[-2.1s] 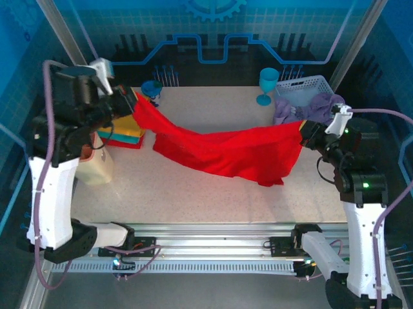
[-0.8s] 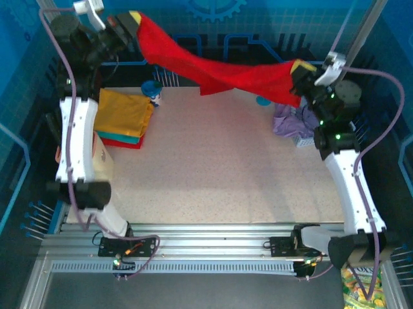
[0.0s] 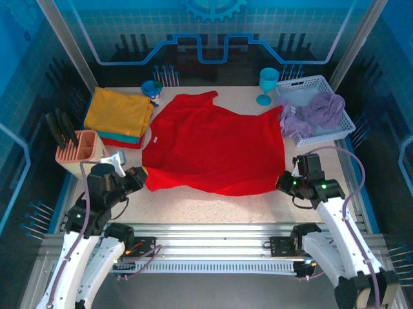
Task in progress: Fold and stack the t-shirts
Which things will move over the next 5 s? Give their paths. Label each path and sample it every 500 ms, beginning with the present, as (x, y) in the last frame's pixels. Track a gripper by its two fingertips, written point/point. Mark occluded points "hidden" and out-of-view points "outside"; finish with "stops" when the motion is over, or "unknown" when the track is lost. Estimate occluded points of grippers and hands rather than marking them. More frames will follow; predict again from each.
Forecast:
red t-shirt: (212, 147) (213, 153) (213, 155) (213, 158) stops
robot's left gripper: (145, 170)/(145, 170) (143, 188)/(143, 188) (137, 200)/(137, 200) (128, 205)/(148, 191) (160, 131)/(178, 123) (179, 97)/(195, 94) (178, 97)/(192, 94) (178, 98)/(192, 95) (168, 106)/(183, 103) (167, 116)/(181, 112) (173, 115)/(173, 115)
robot's right gripper: (279, 183)/(279, 183) (285, 197)/(286, 198) (289, 202)/(290, 202) (279, 192)/(298, 205) (270, 146)/(286, 151) (273, 107)/(282, 110) (274, 107)/(282, 108) (275, 113)/(281, 114) (278, 114)/(279, 114) (271, 109)/(272, 109) (268, 105)/(268, 105)

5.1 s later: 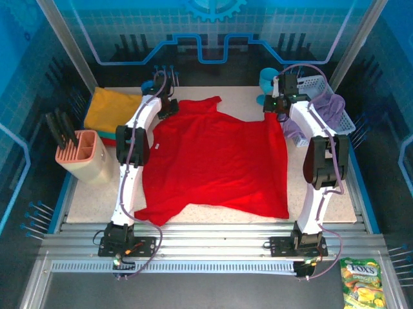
red t-shirt: (211, 160) (210, 163) (206, 167) (206, 167) (206, 167) (206, 167) (206, 167) (206, 167) (207, 164) (207, 161) (206, 158)
robot's left gripper: (172, 115)/(172, 115) (161, 115)/(161, 115) (157, 145)/(170, 141) (159, 113)/(168, 109) (157, 117)/(166, 114) (157, 118)/(165, 115) (159, 121)/(167, 119) (162, 122)/(162, 121) (168, 112)/(168, 112) (169, 86)/(169, 86) (169, 77)/(170, 77)
robot's right gripper: (268, 105)/(269, 105) (272, 125)/(273, 125) (280, 149)/(280, 149) (278, 147)/(278, 147) (278, 147)/(279, 147) (280, 145)/(280, 145) (281, 142)/(281, 143) (282, 141)/(283, 141) (283, 138)/(283, 139) (285, 130)/(285, 130) (287, 121)/(288, 121)

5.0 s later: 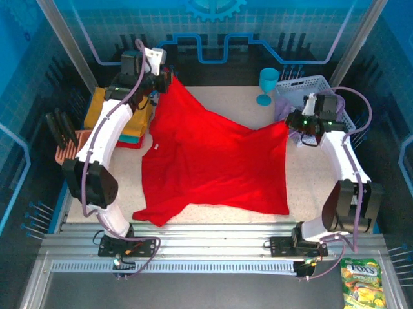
red t-shirt: (206, 158) (207, 164) (207, 170) (209, 172) stops
robot's left gripper: (169, 76)/(170, 76) (173, 80)/(173, 80) (163, 117)/(164, 117) (156, 129)/(156, 129) (153, 134)/(153, 134) (153, 146)/(154, 146) (138, 153)/(154, 154) (165, 146)/(175, 146) (166, 146)/(174, 145) (162, 156)/(170, 156) (168, 158)/(171, 158)
robot's right gripper: (287, 120)/(288, 120) (288, 115)/(288, 115) (282, 153)/(283, 153) (283, 165)/(283, 165) (283, 167)/(284, 167) (284, 166)/(285, 166) (282, 164)/(287, 168) (279, 151)/(296, 161) (278, 153)/(294, 163) stops

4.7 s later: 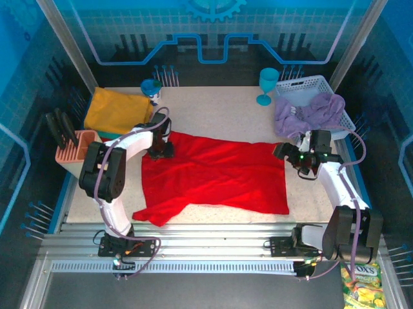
red t-shirt: (209, 174) (209, 174) (209, 174) (209, 174) (209, 174) (209, 174) (209, 174) (209, 174) (209, 174) (209, 171) (210, 163)
robot's left gripper: (162, 157)/(170, 156) (169, 157)/(169, 157) (166, 156)/(166, 156) (169, 181)/(175, 181) (155, 174)/(169, 169) (142, 182)/(152, 175) (148, 181)/(150, 179) (140, 190)/(152, 181) (159, 139)/(169, 132) (165, 134)/(173, 128) (162, 127)/(170, 122)
robot's right gripper: (276, 153)/(293, 163) (276, 153)/(293, 163) (276, 153)/(293, 163) (276, 153)/(292, 163) (275, 153)/(291, 163) (275, 153)/(290, 163) (274, 153)/(290, 163) (270, 153)/(287, 162) (252, 146)/(270, 153) (248, 144)/(265, 152) (247, 128)/(263, 136)

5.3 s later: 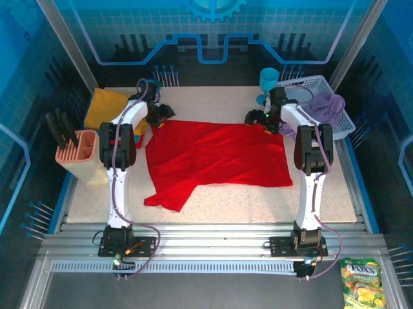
robot's left gripper: (163, 124)/(172, 118) (152, 121)/(170, 110) (145, 181)/(161, 172) (143, 207)/(152, 199) (143, 205)/(150, 198) (144, 206)/(149, 201) (144, 205)/(147, 203) (145, 205)/(148, 203) (145, 205)/(151, 201) (149, 202)/(149, 202) (152, 201)/(152, 201)
robot's right gripper: (247, 124)/(264, 131) (253, 116)/(272, 121) (277, 158)/(294, 167) (276, 165)/(293, 174) (282, 168)/(297, 179) (286, 172)/(297, 182) (284, 183)/(293, 191) (288, 187)/(292, 191) (291, 190)/(291, 190) (288, 181)/(291, 184) (284, 177)/(294, 185)

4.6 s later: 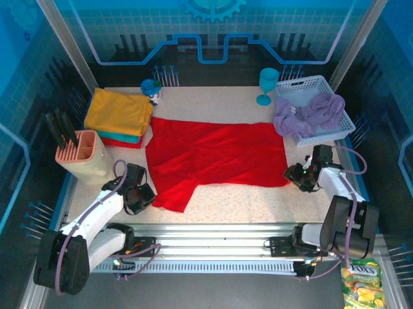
red t-shirt: (210, 158) (210, 158) (210, 158) (211, 157) (211, 156) (213, 153) (216, 149) (215, 145) stops
robot's left gripper: (150, 202)/(151, 202) (152, 201)/(152, 201) (152, 199)/(152, 199) (151, 190)/(151, 190) (148, 196)/(148, 196) (153, 170)/(153, 170) (152, 143)/(152, 143) (153, 132)/(153, 132) (153, 124)/(154, 124) stops
robot's right gripper: (286, 177)/(293, 183) (284, 178)/(292, 185) (286, 182)/(287, 183) (288, 179)/(288, 179) (289, 178)/(289, 178) (289, 172)/(290, 172) (286, 165)/(287, 165) (283, 154)/(283, 154) (281, 151)/(281, 151) (279, 145)/(283, 151) (273, 136)/(280, 145)

